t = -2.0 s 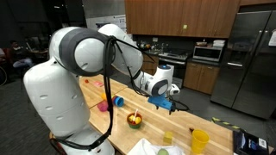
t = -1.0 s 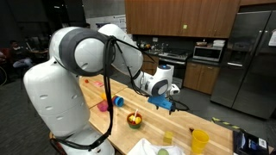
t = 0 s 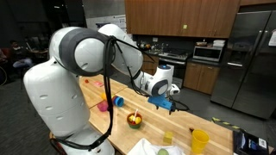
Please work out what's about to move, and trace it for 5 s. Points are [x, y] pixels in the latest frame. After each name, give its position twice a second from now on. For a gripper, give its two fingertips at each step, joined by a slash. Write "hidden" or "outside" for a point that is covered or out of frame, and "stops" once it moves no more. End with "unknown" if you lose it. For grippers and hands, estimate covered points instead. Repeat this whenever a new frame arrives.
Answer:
gripper: [170, 114]/[158, 109] [170, 114]/[158, 109] [170, 114]/[158, 109] [171, 116]/[158, 115] [176, 122]/[163, 123] [176, 138]/[162, 134] [176, 137]/[162, 134] [177, 140]/[162, 138] [170, 148]/[156, 145] [166, 153]/[151, 149] [166, 153]/[152, 148]

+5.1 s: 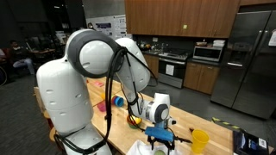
green ball: [160, 153] [160, 153] [161, 153] [163, 153] [171, 150] [183, 141] [189, 141] [194, 141] [183, 138] [188, 134] [190, 134]
gripper: [167, 153]/[153, 149] outside/[154, 153] outside outside outside/[164, 153] [188, 142]/[177, 141] [200, 145]/[187, 140] [199, 145]/[187, 140] [190, 143]/[178, 138] [190, 140]/[177, 134] [197, 140]/[183, 134]

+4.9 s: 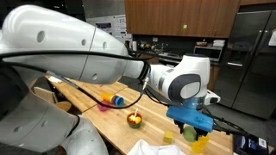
green ball: [190, 134] [189, 134] [190, 134] [199, 130] [204, 124] [204, 124] [203, 126] [202, 127] [201, 130] [201, 131] [198, 144]
gripper: [197, 139]/[183, 134] [196, 140]/[183, 134] [196, 140]/[182, 134] [205, 136]/[191, 131] [208, 129]/[194, 124] [219, 127]/[204, 123] [215, 127]/[202, 123] [208, 130]/[196, 126] [207, 133]/[196, 129] [207, 134]/[196, 131] [210, 135]/[194, 131]

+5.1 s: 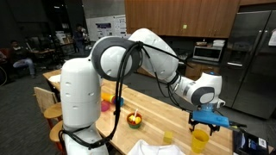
gripper: [210, 135]/[194, 130] [210, 135]/[194, 130] [211, 132]/[193, 129] [202, 127]/[185, 125] [197, 128]/[179, 127] stops

